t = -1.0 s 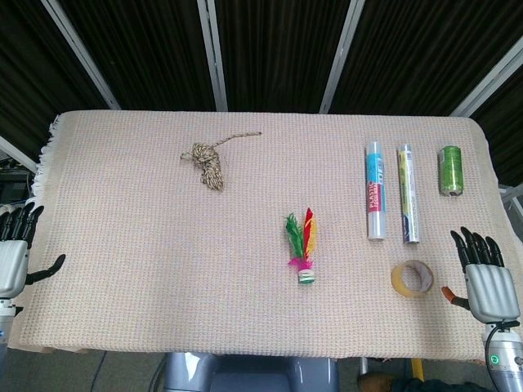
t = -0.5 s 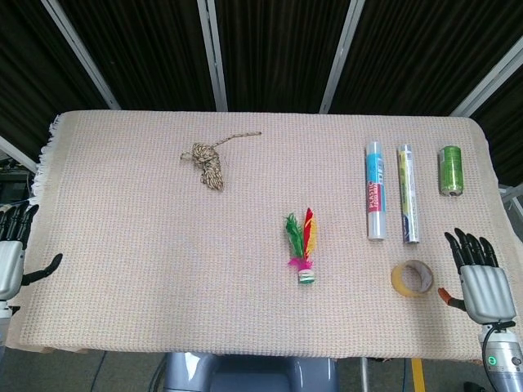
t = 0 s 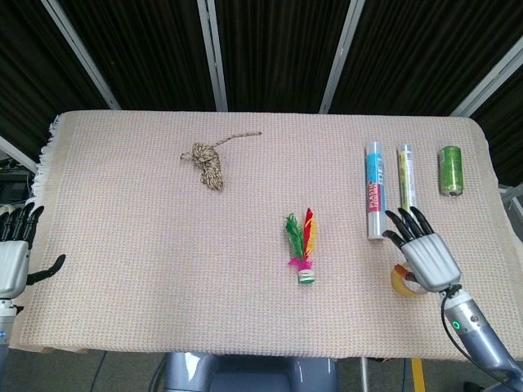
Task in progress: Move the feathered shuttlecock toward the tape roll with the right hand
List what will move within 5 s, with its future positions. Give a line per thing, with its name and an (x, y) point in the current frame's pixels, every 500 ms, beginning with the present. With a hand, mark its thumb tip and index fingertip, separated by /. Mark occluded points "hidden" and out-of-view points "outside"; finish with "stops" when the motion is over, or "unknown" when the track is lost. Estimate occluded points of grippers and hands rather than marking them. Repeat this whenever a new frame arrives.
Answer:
colorful feathered shuttlecock: (302, 247) (302, 247) (297, 247) (290, 247) (290, 247) (291, 247) (290, 244) (296, 233) (341, 238) (355, 262) (355, 264)
left robot hand: (64, 256)/(43, 207) (68, 252)/(47, 205) (60, 247)/(38, 202) (56, 245)/(30, 200) (54, 246)/(27, 202) (53, 247)/(25, 203) (53, 247)/(26, 203) (56, 248)/(30, 203) (63, 253)/(40, 204) stops
right robot hand: (395, 266)/(383, 234) (348, 251)/(327, 225) (309, 245)/(296, 231) (297, 243)/(283, 225) (288, 249)/(273, 232) (282, 250)/(269, 238) (279, 246)/(269, 236) (287, 239)/(277, 231) (328, 245)/(312, 234) (339, 267)/(321, 251) (356, 268)/(333, 231)

